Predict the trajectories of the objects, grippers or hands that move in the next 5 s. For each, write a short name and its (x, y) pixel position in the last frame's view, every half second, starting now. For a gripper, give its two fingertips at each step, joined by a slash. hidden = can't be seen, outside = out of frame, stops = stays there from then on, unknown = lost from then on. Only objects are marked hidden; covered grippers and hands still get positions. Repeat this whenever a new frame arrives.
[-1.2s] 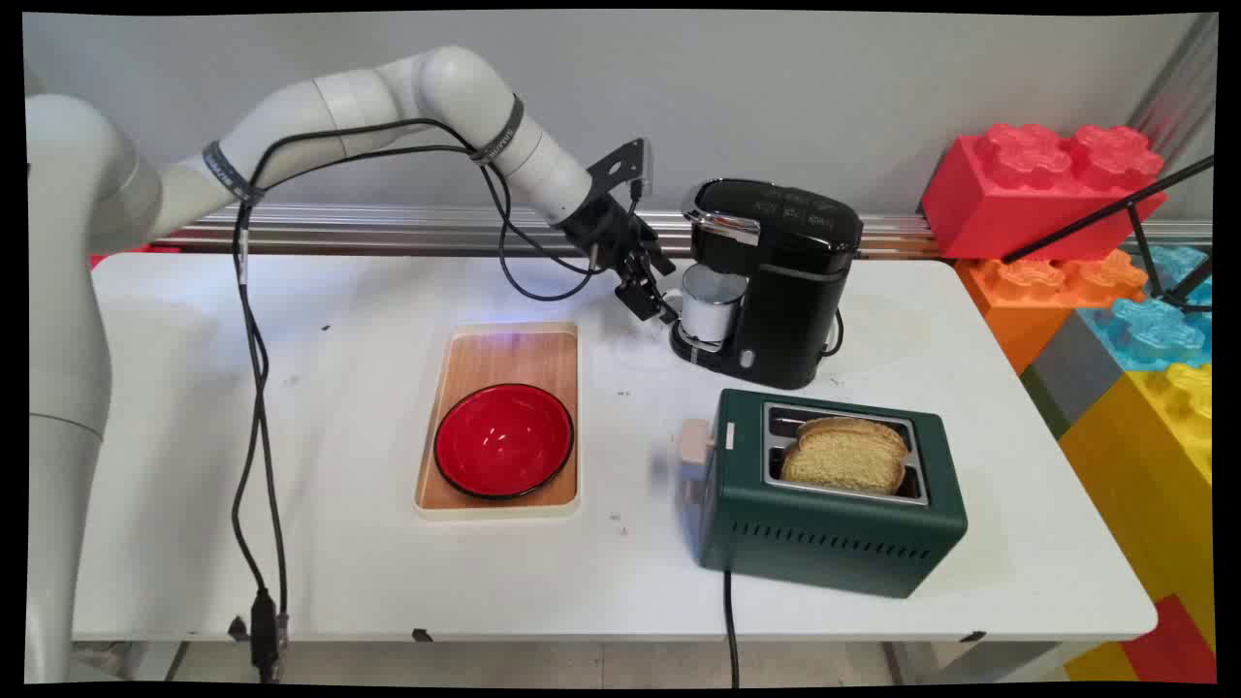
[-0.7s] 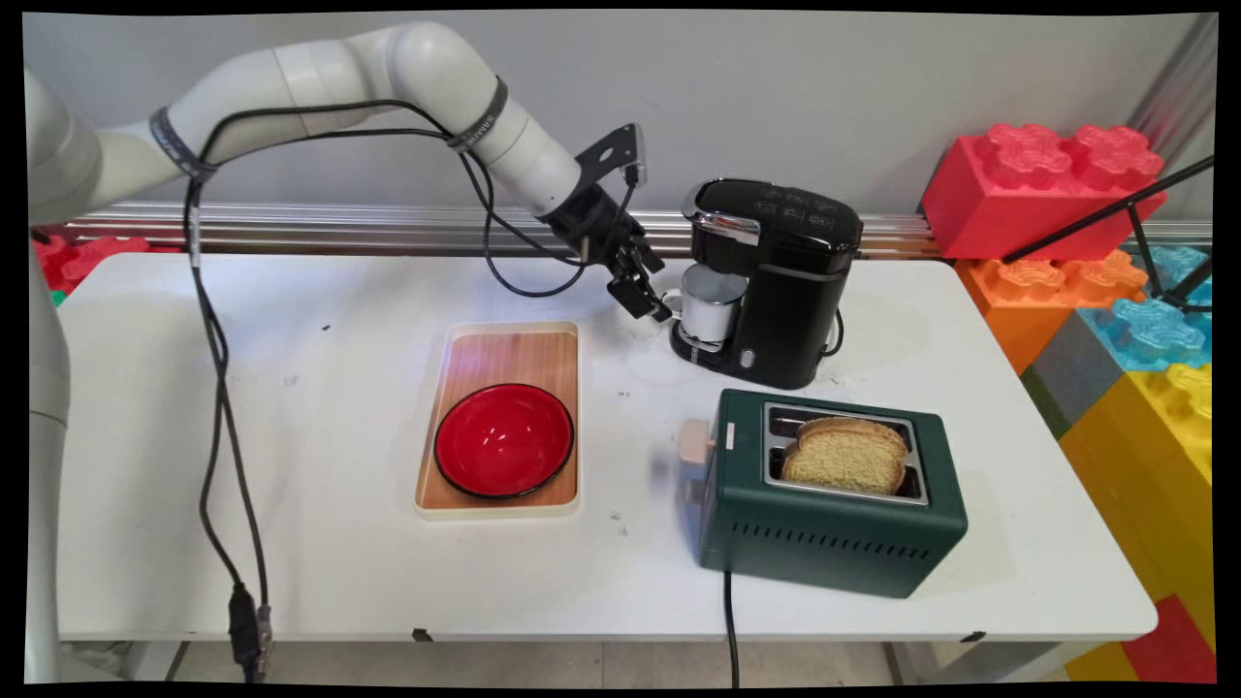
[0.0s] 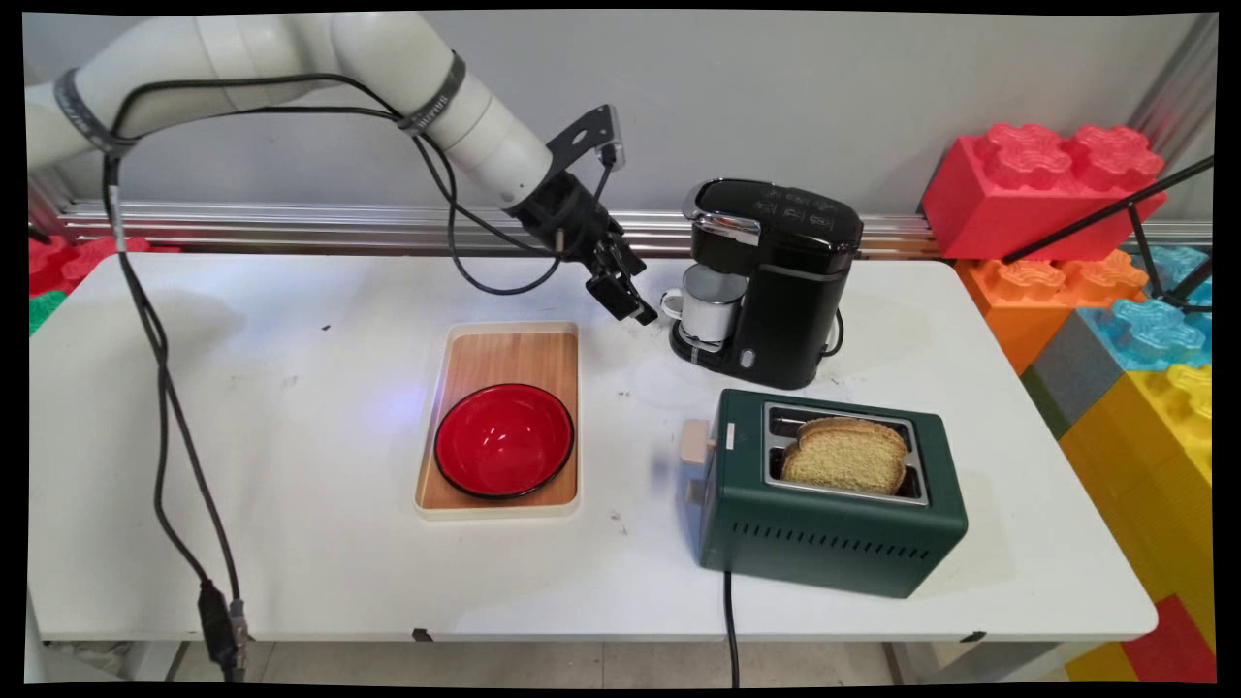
black robot gripper: (650, 320)/(642, 268) (663, 345)/(656, 291) (674, 378)/(669, 319) (681, 411)/(678, 346) (688, 422)/(688, 376) (695, 419)/(698, 405) (698, 424)/(702, 414) (698, 426)/(702, 416) (698, 428)/(702, 418) stops

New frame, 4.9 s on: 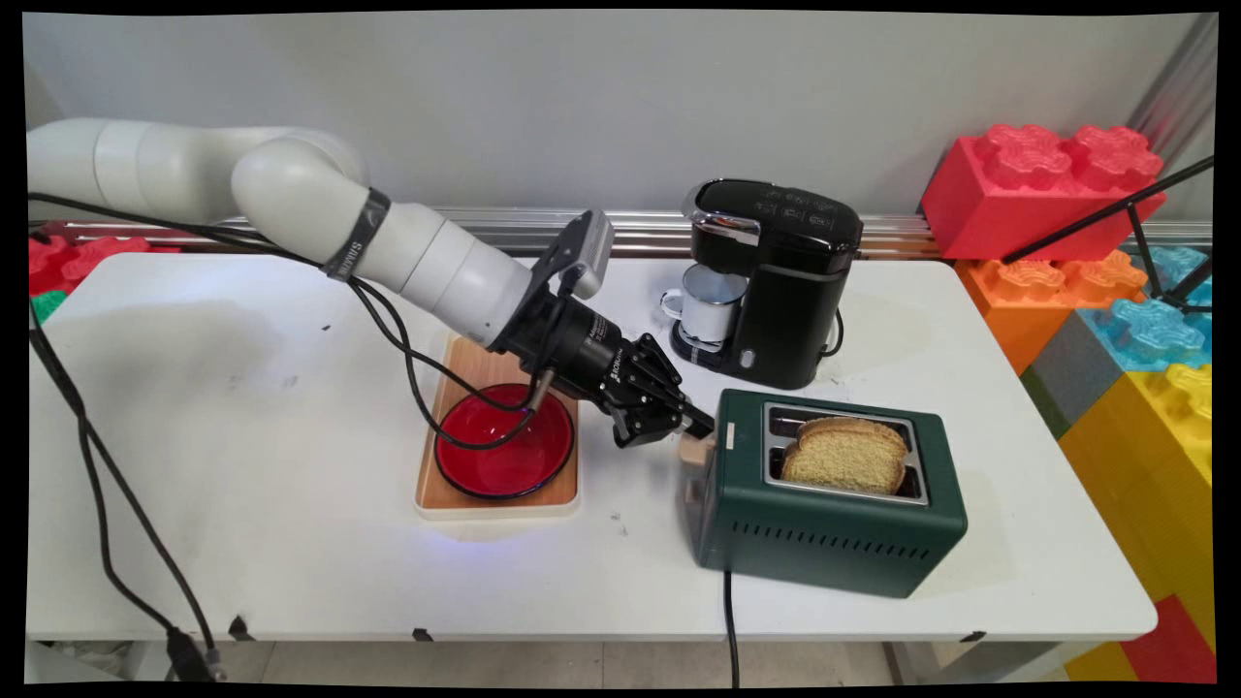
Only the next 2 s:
beige toaster lever: (694, 442) (694, 447) (693, 455) (692, 464) (690, 471)
slice of bread: (845, 459) (844, 464) (843, 473) (842, 482) (842, 491)
black robot gripper: (706, 432)/(710, 423) (701, 440)/(705, 431) (699, 448)/(703, 439) (699, 456)/(703, 447) (698, 463)/(702, 454)

